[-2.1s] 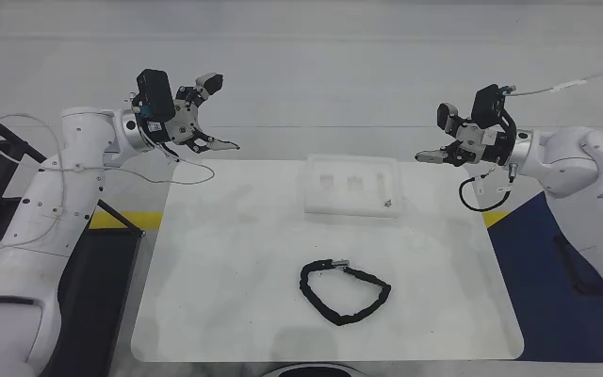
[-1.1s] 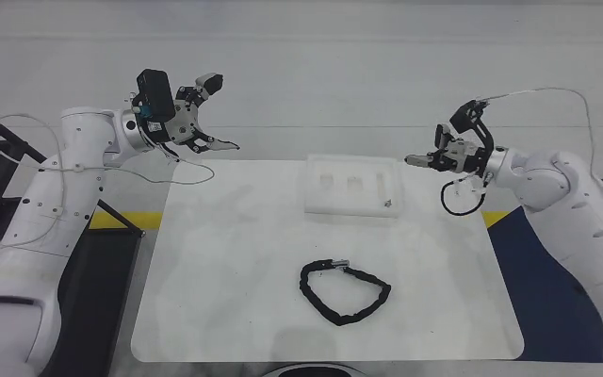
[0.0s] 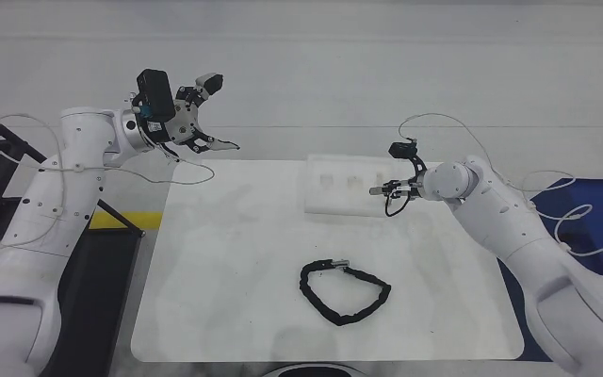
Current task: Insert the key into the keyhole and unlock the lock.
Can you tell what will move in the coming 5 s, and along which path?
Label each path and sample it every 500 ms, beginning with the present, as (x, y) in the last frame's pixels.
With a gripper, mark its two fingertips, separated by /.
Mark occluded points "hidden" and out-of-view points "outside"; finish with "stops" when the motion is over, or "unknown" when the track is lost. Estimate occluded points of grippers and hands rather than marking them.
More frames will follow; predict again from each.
right gripper: (384, 187)/(369, 191) (383, 190)/(368, 195) (379, 195)/(365, 201) (379, 196)/(366, 201) (384, 195)/(374, 199) (388, 197)/(380, 200) (388, 199)/(383, 201) (387, 200)/(384, 203) (386, 199)/(384, 202) (386, 194)/(384, 197) (381, 195)/(380, 198)

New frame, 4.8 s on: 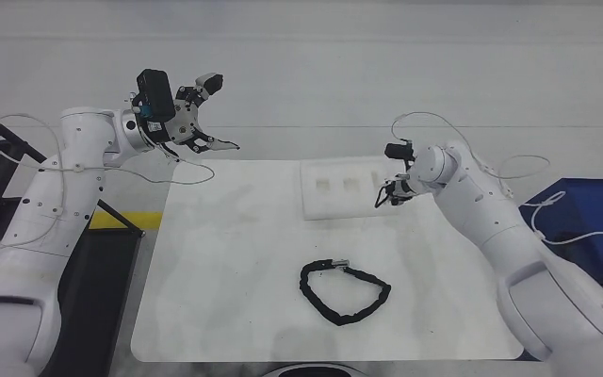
silver key: (383, 195) (372, 204) (389, 203) (393, 200) (398, 197) stops
left gripper: (221, 76)/(239, 147) (221, 76)/(239, 147) (221, 76)/(239, 147) (241, 97)/(253, 164) (261, 118)/(268, 181) (299, 167)/(294, 223) (326, 207)/(311, 257) (330, 215)/(314, 263) (333, 220)/(319, 268) (348, 238)/(339, 288) (346, 244)/(339, 283)
right gripper: (385, 191)/(383, 194) (375, 201)/(375, 205) (396, 200)/(396, 204) (400, 197)/(400, 201) (404, 195)/(404, 199) stops

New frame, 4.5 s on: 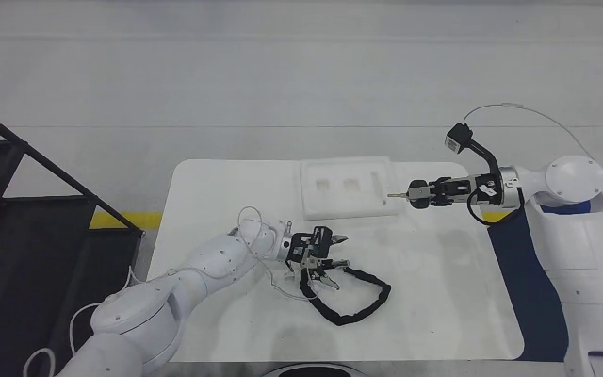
silver key: (399, 196) (399, 196) (399, 196) (399, 196) (399, 196) (399, 196) (403, 205) (411, 213) (419, 222) stops
black chain lock: (344, 291) (344, 291) (344, 291) (343, 290) (343, 290) (346, 289) (349, 277) (350, 261) (352, 246) (351, 246) (374, 230)
left gripper: (348, 238)/(339, 288) (346, 244)/(339, 283) (344, 250)/(339, 278) (343, 254)/(341, 269) (344, 256)/(343, 262) (351, 254)/(349, 260) (361, 244)/(359, 251) (364, 235)/(362, 242) (366, 225)/(364, 234) (367, 214)/(366, 225) (395, 206)/(394, 216)
right gripper: (406, 194)/(406, 198) (406, 194)/(406, 198) (406, 194)/(406, 198) (406, 194)/(406, 198) (406, 194)/(406, 198) (406, 194)/(406, 198) (409, 203)/(409, 206) (418, 211)/(418, 215) (427, 219)/(427, 224) stops

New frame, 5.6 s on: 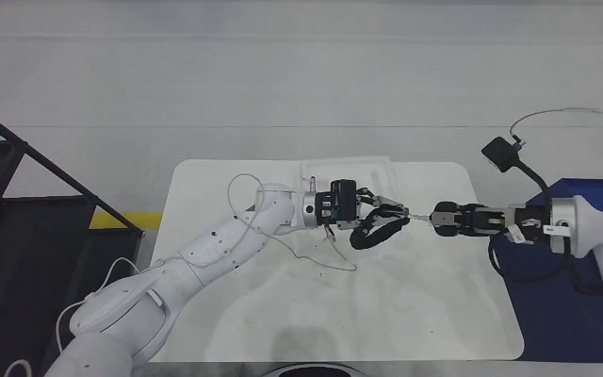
silver key: (423, 218) (424, 217) (425, 218) (425, 220) (421, 225) (418, 229) (415, 232) (415, 230) (414, 233) (412, 236) (412, 238)
black chain lock: (380, 227) (381, 231) (383, 233) (381, 238) (377, 234) (373, 233) (371, 237) stops
left gripper: (404, 205)/(403, 214) (405, 207)/(404, 215) (407, 209)/(405, 217) (406, 211)/(403, 219) (402, 212)/(399, 220) (398, 214)/(395, 221) (396, 216)/(393, 224) (397, 217)/(395, 225) stops
right gripper: (430, 218)/(430, 221) (430, 216)/(430, 220) (431, 217)/(431, 220) (430, 220)/(430, 224) (426, 225)/(426, 229) (423, 229)/(423, 233) (420, 232)/(420, 235) (419, 231)/(419, 235) (417, 234)/(417, 238) (415, 237)/(416, 241) (415, 239)/(416, 243)

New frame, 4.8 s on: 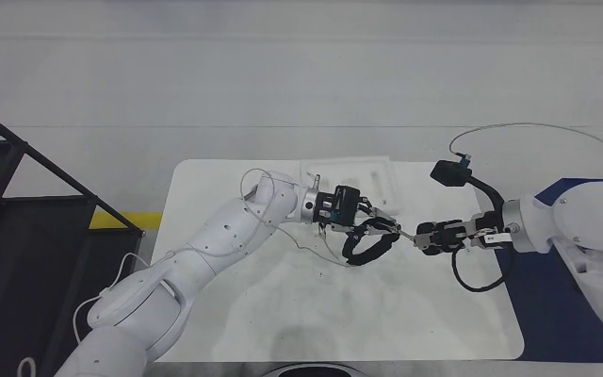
silver key: (412, 238) (413, 238) (414, 237) (411, 236) (409, 226) (399, 194) (394, 190) (391, 190) (393, 195) (396, 200) (396, 203)
black chain lock: (371, 241) (372, 242) (372, 242) (373, 244) (375, 240) (368, 221) (363, 221) (358, 222) (356, 225) (360, 228) (360, 231)
left gripper: (397, 221)/(393, 229) (398, 223)/(394, 230) (399, 225)/(396, 231) (400, 225)/(398, 232) (398, 217)/(395, 225) (386, 192)/(384, 203) (380, 189)/(379, 200) (376, 188)/(376, 200) (377, 193)/(377, 204) (380, 196)/(380, 208) (381, 199)/(381, 211)
right gripper: (415, 239)/(416, 243) (416, 238)/(417, 242) (416, 237)/(417, 241) (411, 233)/(414, 239) (408, 217)/(415, 236) (430, 185)/(420, 229) (433, 172)/(422, 230) (434, 159)/(421, 229) (420, 162)/(411, 220) (398, 186)/(397, 215) (396, 192)/(396, 214)

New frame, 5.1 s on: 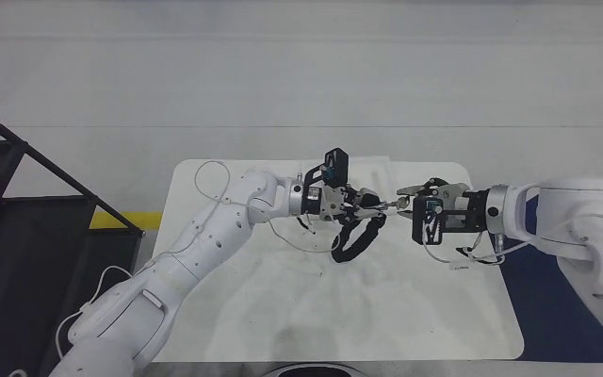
silver key: (396, 204) (396, 205) (396, 202) (393, 200) (394, 201) (393, 206) (394, 202) (393, 202) (389, 204) (384, 208) (380, 205)
black chain lock: (360, 232) (359, 232) (365, 233) (372, 238) (368, 238) (375, 245) (376, 244) (374, 242) (372, 242) (368, 245) (362, 244)
left gripper: (381, 200)/(381, 211) (381, 201)/(380, 212) (382, 201)/(382, 214) (382, 204)/(382, 216) (382, 206)/(382, 217) (380, 209)/(380, 215) (368, 199)/(368, 204) (362, 192)/(365, 214) (364, 189)/(365, 239) (370, 207)/(370, 239) (370, 214)/(370, 231)
right gripper: (397, 192)/(397, 213) (396, 199)/(396, 207) (394, 198)/(394, 204) (392, 193)/(389, 200) (394, 193)/(391, 201) (394, 196)/(391, 203) (395, 192)/(393, 198) (395, 192)/(392, 198) (391, 195)/(387, 201) (386, 199)/(382, 207) (382, 197)/(379, 204)

